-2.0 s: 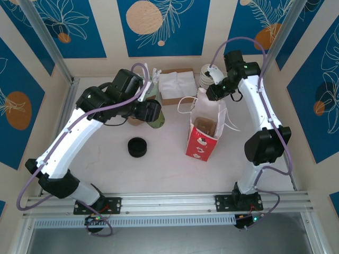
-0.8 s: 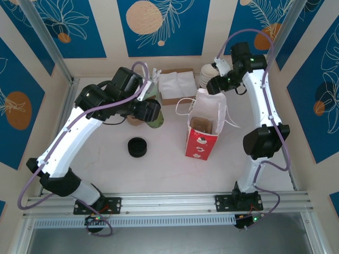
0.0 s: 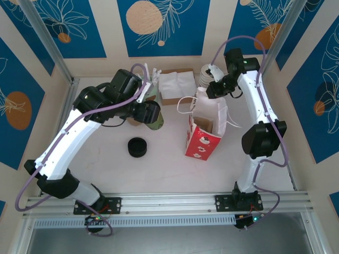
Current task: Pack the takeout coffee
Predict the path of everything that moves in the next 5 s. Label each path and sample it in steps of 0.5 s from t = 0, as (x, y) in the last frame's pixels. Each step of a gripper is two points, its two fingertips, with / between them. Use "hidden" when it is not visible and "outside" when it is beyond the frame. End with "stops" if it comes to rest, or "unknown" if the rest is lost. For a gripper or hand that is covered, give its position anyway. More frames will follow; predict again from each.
red and white paper bag: (206, 125) (188, 124) (179, 127) (171, 129) (172, 132) stops
green coffee cup with black lid: (152, 115) (153, 115) (154, 104) (167, 110) (174, 123) (176, 127) hidden hidden hidden hidden hidden
brown pulp cup carrier: (201, 133) (188, 130) (180, 131) (172, 134) (171, 138) stops
robot's left gripper: (140, 108)/(155, 114) (140, 108)/(156, 113) (140, 97)/(156, 103) (155, 104)/(170, 111) (166, 114)/(180, 123) (170, 116)/(183, 126) (169, 116)/(182, 126) (169, 118)/(182, 128) (169, 118)/(183, 128) (170, 121)/(183, 131) (164, 119)/(178, 128)
robot's right gripper: (208, 96)/(210, 96) (200, 95)/(200, 95) (194, 99)/(194, 99) (184, 101)/(184, 101) (181, 104)/(181, 104) (181, 106)/(181, 105) (184, 104)/(184, 104) (182, 104)/(183, 104) (182, 105)/(182, 105) (181, 107)/(181, 107) (180, 108)/(180, 108)

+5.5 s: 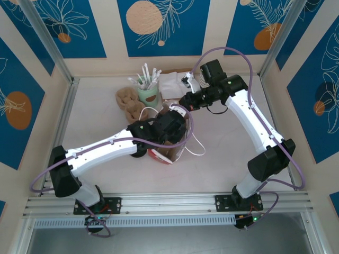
red and white paper bag: (171, 133) (172, 133) (172, 133) (172, 132) (170, 133) (170, 133) (169, 130) (169, 129) (169, 128) stops
robot's right gripper: (179, 108)/(179, 108) (179, 107)/(179, 107) (180, 105)/(180, 105) (179, 106)/(179, 106) (179, 106)/(179, 106) (179, 106)/(179, 106) (177, 104)/(177, 104) (176, 99)/(181, 99) (193, 80)/(199, 82) (204, 86)/(210, 89) (210, 90)/(215, 94)

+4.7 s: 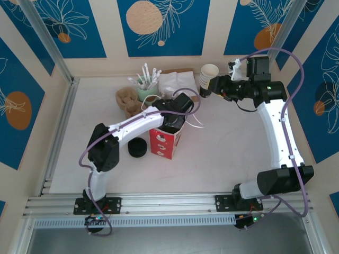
red and white paper bag: (169, 126) (170, 126) (172, 125) (173, 124) (173, 123) (174, 122) (175, 122) (178, 123) (180, 125) (175, 126) (168, 128)
green coffee cup with black lid: (171, 126) (172, 125) (173, 124) (174, 123) (175, 122) (175, 121) (177, 120) (181, 121) (182, 123) (177, 124) (169, 127)
brown pulp cup carrier: hidden hidden hidden hidden hidden hidden hidden (179, 133) (180, 134) (176, 136) (169, 138)
robot's left gripper: (166, 118)/(178, 122) (168, 116)/(180, 120) (168, 115)/(182, 118) (166, 113)/(183, 117) (164, 111)/(183, 114) (164, 112)/(183, 115) (167, 113)/(186, 114) (175, 110)/(191, 111) (174, 95)/(190, 97) (150, 89)/(167, 88) (140, 87)/(158, 85)
robot's right gripper: (207, 87)/(213, 90) (210, 91)/(215, 95) (206, 93)/(211, 98) (194, 97)/(199, 103) (190, 101)/(196, 106) (195, 104)/(197, 105) (199, 104)/(199, 104) (201, 104)/(201, 104) (198, 104)/(198, 104) (191, 105)/(191, 105) (184, 107)/(184, 107)

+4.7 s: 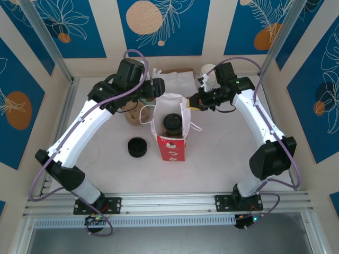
red and white paper bag: (171, 127) (165, 129) stops
green coffee cup with black lid: (173, 125) (166, 128) stops
brown pulp cup carrier: (173, 137) (166, 139) stops
robot's left gripper: (143, 88)/(160, 86) (133, 86)/(151, 83) (121, 78)/(140, 73) (106, 66)/(124, 58) (104, 70)/(120, 62) (119, 80)/(128, 74) (124, 79)/(131, 74) (127, 79)/(131, 76) (129, 80)/(131, 78) (132, 78)/(135, 76) (134, 74)/(135, 74)
robot's right gripper: (187, 106)/(187, 107) (181, 109)/(181, 109) (179, 104)/(184, 107) (192, 81)/(197, 83) (203, 89)/(209, 90) (206, 97)/(211, 99) (206, 97)/(211, 99) (206, 98)/(211, 100) (207, 99)/(212, 101) (208, 99)/(213, 101) (210, 98)/(215, 101)

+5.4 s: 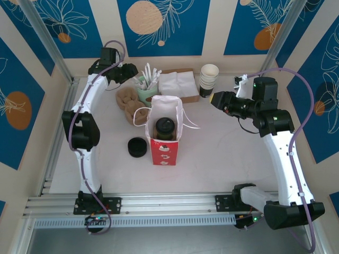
white wrapped straw: (142, 85) (142, 85) (142, 84) (141, 78) (140, 69) (144, 79) (145, 81) (143, 78) (134, 68) (141, 89) (155, 124)
white wrapped straw: (139, 87) (139, 87) (140, 87) (137, 83) (134, 77) (139, 84) (140, 86) (139, 86) (139, 86) (139, 86) hidden
robot's left gripper: (130, 77)/(137, 73) (132, 77)/(139, 74) (136, 78)/(137, 78) (132, 70)/(133, 69) (127, 58)/(128, 57) (135, 68)/(137, 67) (136, 69)/(139, 69) (136, 67)/(136, 67) (119, 52)/(120, 52) (123, 72)/(124, 72) (145, 110)/(146, 110)

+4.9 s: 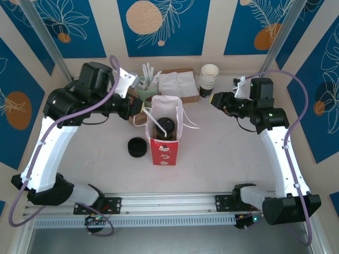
white wrapped straw: (155, 122) (161, 135) hidden hidden hidden hidden hidden hidden hidden hidden hidden
robot's left gripper: (142, 105)/(143, 105) (152, 121)/(155, 123) (147, 111)/(158, 117) (147, 112)/(156, 115) (148, 114)/(151, 114) (146, 113)/(148, 114) (146, 114)/(148, 114) (143, 113)/(147, 114) stops
robot's right gripper: (210, 100)/(215, 102) (210, 100)/(214, 103) (209, 100)/(214, 103) (208, 99)/(212, 102) (189, 89)/(195, 91) (177, 82)/(184, 83) (174, 80)/(181, 81) (174, 87)/(183, 86) (174, 86)/(184, 84) (176, 87)/(183, 86) (179, 85)/(181, 84)

